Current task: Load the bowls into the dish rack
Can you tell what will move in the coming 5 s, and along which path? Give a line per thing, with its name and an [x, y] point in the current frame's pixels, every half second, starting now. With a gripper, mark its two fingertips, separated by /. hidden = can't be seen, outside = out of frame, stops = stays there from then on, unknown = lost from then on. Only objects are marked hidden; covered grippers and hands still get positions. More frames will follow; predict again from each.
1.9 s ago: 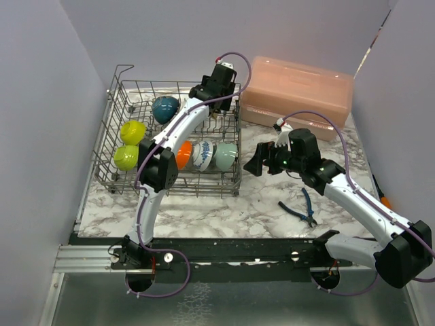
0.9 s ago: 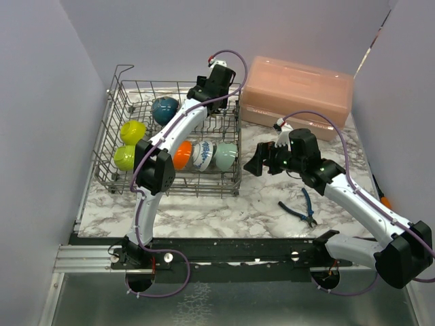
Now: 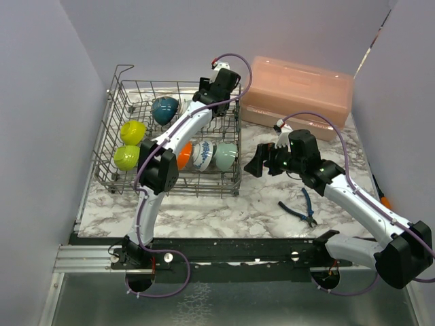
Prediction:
beige bowl with white interior: hidden hidden [210, 122] [210, 122] [211, 121] [212, 119] [213, 117] [217, 115] [228, 111] [223, 106] [215, 110]
robot's left gripper: [201, 100]/[216, 102] [202, 101]/[217, 103] [198, 114]/[210, 116] [197, 117]/[207, 119] [203, 108]/[221, 111] [199, 107]/[220, 107] [199, 114]/[216, 112] [202, 117]/[216, 114] [219, 112]/[221, 111] [213, 109]/[213, 109] [198, 105]/[198, 105]
robot's right gripper: [245, 168]/[263, 164] [245, 167]/[263, 163] [245, 167]/[263, 163] [246, 168]/[264, 164] [246, 168]/[264, 164] [246, 168]/[264, 164] [246, 169]/[264, 165] [246, 168]/[264, 164] [246, 165]/[264, 161] [240, 146]/[259, 141] [225, 123]/[243, 119]

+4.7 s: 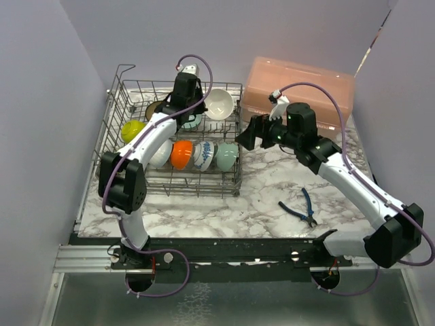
beige bowl with white interior: [218, 105] [212, 114] [221, 118] [226, 116] [227, 115] [227, 116] [220, 120] [200, 117] [196, 117] stops
robot's left gripper: [203, 104]/[203, 104] [199, 112]/[199, 112] [203, 109]/[210, 109] [209, 114]/[224, 113] [219, 118]/[229, 116] [220, 120]/[228, 117] [212, 124]/[221, 120] [192, 121]/[205, 118] [187, 122]/[202, 119] stops
robot's right gripper: [236, 139]/[254, 134] [219, 114]/[233, 111] [229, 116]/[229, 116] [232, 116]/[232, 116] [230, 115]/[231, 115] [232, 114]/[232, 114] [227, 113]/[237, 109] [230, 110]/[247, 106] [232, 121]/[248, 115] [227, 128]/[243, 119] [233, 127]/[243, 121]

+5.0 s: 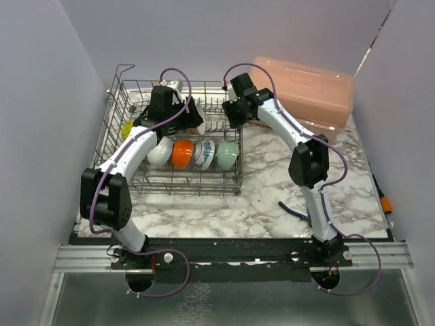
dark blue bowl with tan interior: hidden hidden hidden hidden [158, 111] [159, 112] [159, 112] [162, 110] [166, 107] stops
beige bowl with white interior: [196, 119] [196, 119] [198, 114] [205, 111] [210, 111] [211, 117] [213, 117] [214, 119] [217, 118] stops
robot's left gripper: [188, 122]/[202, 120] [188, 123]/[203, 120] [190, 122]/[204, 120] [193, 102]/[209, 102] [202, 105]/[217, 107] [201, 113]/[217, 114] [203, 113]/[219, 114] [206, 117]/[221, 117] [208, 117]/[223, 118] [211, 116]/[226, 116] [211, 115]/[227, 117]
robot's right gripper: [233, 127]/[243, 121] [232, 126]/[242, 121] [230, 123]/[238, 120] [228, 123]/[235, 122] [228, 124]/[235, 123] [229, 128]/[235, 127] [229, 128]/[235, 127] [230, 127]/[237, 126] [231, 128]/[240, 127] [231, 127]/[246, 123] [233, 126]/[249, 122]

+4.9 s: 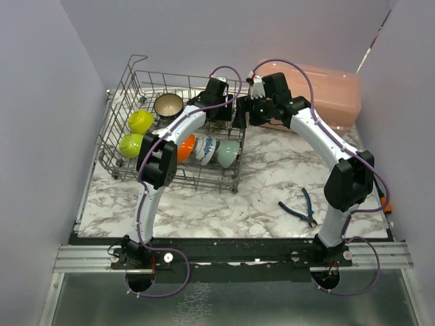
robot's left gripper: [211, 115]/[228, 117] [211, 114]/[227, 117] [212, 112]/[227, 115] [215, 113]/[230, 115] [214, 115]/[229, 117] [215, 115]/[235, 118] [216, 115]/[233, 117] [216, 111]/[235, 112] stops
robot's right gripper: [233, 126]/[248, 122] [234, 127]/[249, 123] [237, 127]/[253, 124] [238, 128]/[254, 125] [239, 129]/[255, 126] [240, 127]/[256, 124] stops

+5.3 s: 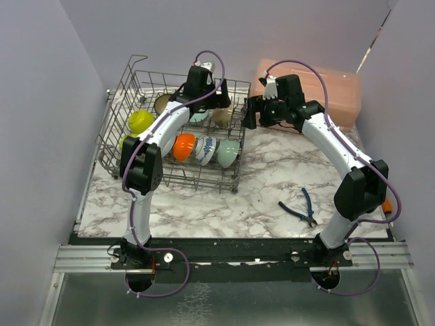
dark blue bowl with tan interior: [169, 106] hidden hidden hidden hidden hidden [195, 118] [222, 130] stops
robot's left gripper: [210, 104]/[230, 103] [183, 107]/[202, 104] [175, 106]/[190, 104] [178, 111]/[184, 111] [181, 105]/[181, 105] [175, 92]/[175, 92] [212, 133]/[212, 133] [234, 149]/[234, 149] [232, 143]/[236, 151] [217, 124]/[236, 143] [192, 118]/[211, 119]
robot's right gripper: [243, 124]/[259, 121] [242, 127]/[258, 123] [242, 129]/[257, 126] [242, 129]/[257, 126] [242, 129]/[257, 125] [241, 124]/[259, 120] [236, 125]/[249, 125] [229, 132]/[238, 137] [227, 136]/[233, 139] [227, 134]/[235, 136] [230, 132]/[237, 133]

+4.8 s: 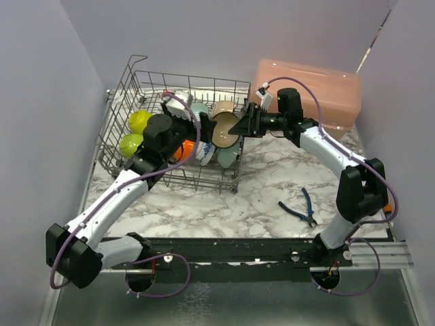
dark blue bowl with tan interior: [224, 130] [223, 127] [220, 128] [220, 132] [219, 148] [205, 171] [203, 177] [203, 177] [206, 171] [209, 171] [212, 151]
robot's left gripper: [193, 114]/[217, 121] [207, 129]/[217, 128] [212, 130]/[212, 130] [210, 136]/[210, 136] [205, 130]/[219, 129] [201, 132]/[215, 130] [182, 130]/[203, 136] [167, 137]/[189, 141] [160, 135]/[183, 137] [157, 130]/[181, 131] [160, 129]/[183, 129]
robot's right gripper: [229, 132]/[237, 134] [230, 129]/[235, 130] [225, 130]/[235, 128] [229, 128]/[243, 124] [238, 126]/[239, 126] [237, 127]/[239, 126] [222, 148]/[227, 140] [206, 172]/[212, 159] [208, 164]/[210, 161] [218, 160]/[218, 159] [223, 136]/[224, 135]

